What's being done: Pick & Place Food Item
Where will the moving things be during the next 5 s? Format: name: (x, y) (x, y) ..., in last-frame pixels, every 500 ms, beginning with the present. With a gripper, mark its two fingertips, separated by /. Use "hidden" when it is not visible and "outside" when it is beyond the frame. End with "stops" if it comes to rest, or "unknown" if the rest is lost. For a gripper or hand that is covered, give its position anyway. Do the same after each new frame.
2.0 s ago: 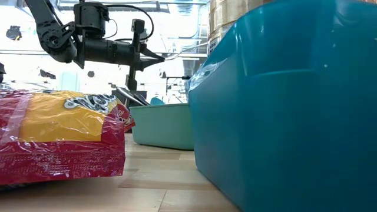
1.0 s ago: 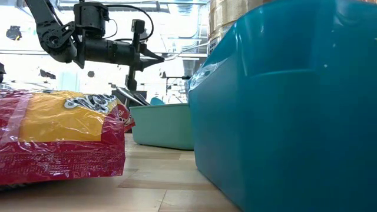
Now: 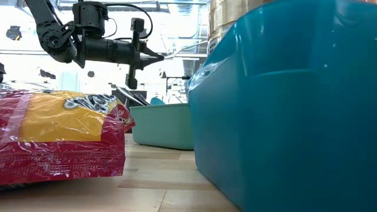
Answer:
metal serving spoon: (190, 48) (190, 46) (188, 44) (195, 38) (197, 37) (198, 37) (198, 37) (198, 37) (198, 37) (200, 37) (206, 38)
robot's left gripper: (164, 58)/(164, 58) (162, 57)/(162, 57) (162, 52)/(162, 52) (170, 43)/(170, 43) (173, 43)/(173, 43) (174, 41)/(174, 41) (175, 42)/(175, 41) (175, 42)/(175, 42) (175, 43)/(175, 42) (177, 44)/(179, 37) (182, 55)/(185, 44)
robot's right gripper: (212, 39)/(214, 43) (241, 28)/(242, 32) (228, 36)/(229, 40) (216, 36)/(216, 41) (213, 37)/(214, 42) (214, 33)/(215, 38) (215, 30)/(216, 34) (216, 30)/(217, 34) (218, 34)/(218, 35) (220, 31)/(220, 32) (233, 29)/(233, 29)

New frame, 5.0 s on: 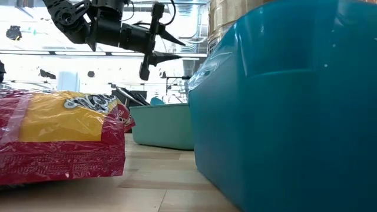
metal serving spoon: (206, 38) hidden hidden hidden hidden (180, 45) (186, 47) (192, 49) stops
robot's left gripper: (182, 55)/(185, 44) (185, 57)/(188, 46) (182, 45)/(184, 34) (179, 35)/(180, 24) (180, 34)/(180, 22) (190, 39)/(190, 27) (195, 40)/(196, 28) (196, 35)/(196, 29) (196, 33)/(196, 31) stops
robot's right gripper: (233, 29)/(233, 29) (247, 33)/(247, 33) (246, 37)/(246, 37) (221, 30)/(221, 30) (196, 26)/(196, 26) (185, 26)/(185, 26) (190, 30)/(190, 30) (193, 32)/(193, 33) (192, 32)/(192, 32) stops

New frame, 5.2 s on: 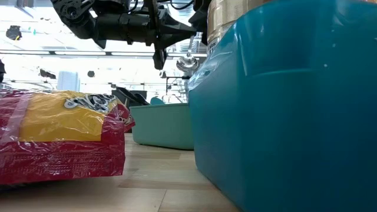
metal serving spoon: (190, 49) (190, 51) (194, 44) (194, 39) (192, 34) (192, 30) stops
robot's left gripper: (196, 33)/(196, 32) (196, 34)/(196, 34) (194, 30)/(194, 30) (190, 30)/(190, 30) (185, 25)/(186, 25) (185, 20)/(185, 19) (184, 18)/(184, 17) stops
robot's right gripper: (190, 28)/(190, 33) (194, 20)/(193, 29) (206, 13)/(206, 21) (211, 26)/(211, 35) (206, 34)/(207, 42) (205, 36)/(207, 44) (204, 32)/(205, 41) (195, 36)/(197, 44) (196, 40)/(198, 45) (197, 41)/(198, 46) (199, 41)/(201, 46)

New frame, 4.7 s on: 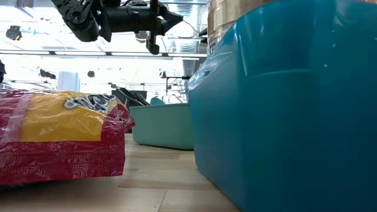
metal serving spoon: (192, 28) (192, 28) (192, 28) (192, 29) (192, 29) (193, 30) (197, 32) (203, 35) stops
robot's left gripper: (183, 17)/(183, 17) (183, 18)/(183, 17) (183, 17)/(183, 17) (183, 17)/(183, 17) (183, 18)/(183, 17) (183, 21)/(184, 19) (186, 30)/(187, 20) (178, 28)/(179, 19) (178, 33)/(179, 24) stops
robot's right gripper: (199, 40)/(200, 45) (199, 39)/(201, 47) (201, 39)/(203, 47) (203, 41)/(204, 46) (203, 44)/(204, 45) (204, 46)/(204, 46) (214, 51)/(214, 51) (228, 55)/(228, 55) (228, 54)/(228, 54) (232, 57)/(232, 57) (233, 56)/(233, 56)

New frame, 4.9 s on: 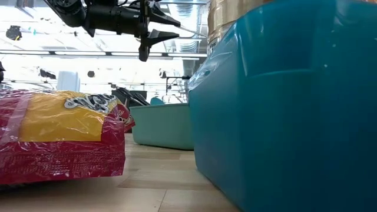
metal serving spoon: (201, 34) (201, 36) (202, 38) (202, 39) (202, 40) (202, 42) (199, 50) (184, 65) (170, 75) (167, 86) (165, 93)
robot's left gripper: (179, 34)/(180, 24) (185, 36)/(186, 26) (185, 39)/(187, 29) (186, 36)/(186, 32) (186, 35)/(186, 34) (185, 36)/(185, 36) (184, 45)/(184, 45) (163, 54)/(163, 53) (152, 62)/(152, 62) (149, 70)/(149, 70) (152, 78)/(152, 78)
robot's right gripper: (233, 56)/(233, 56) (234, 57)/(234, 57) (237, 60)/(237, 60) (237, 60)/(237, 60) (236, 58)/(237, 61) (237, 54)/(239, 61) (251, 45)/(253, 52) (252, 53)/(255, 59) stops

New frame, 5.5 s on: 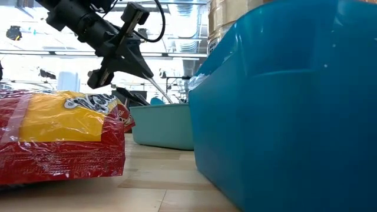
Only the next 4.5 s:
metal serving spoon: (164, 95) (163, 97) (161, 99) (154, 108) (150, 110) stops
robot's left gripper: (151, 78)/(152, 77) (150, 80)/(153, 76) (147, 81)/(152, 73) (135, 93)/(140, 85) (130, 93)/(136, 86) (129, 77)/(134, 69) (161, 29)/(164, 21) (159, 17)/(162, 10) (162, 13)/(163, 7) (92, 41)/(92, 41)

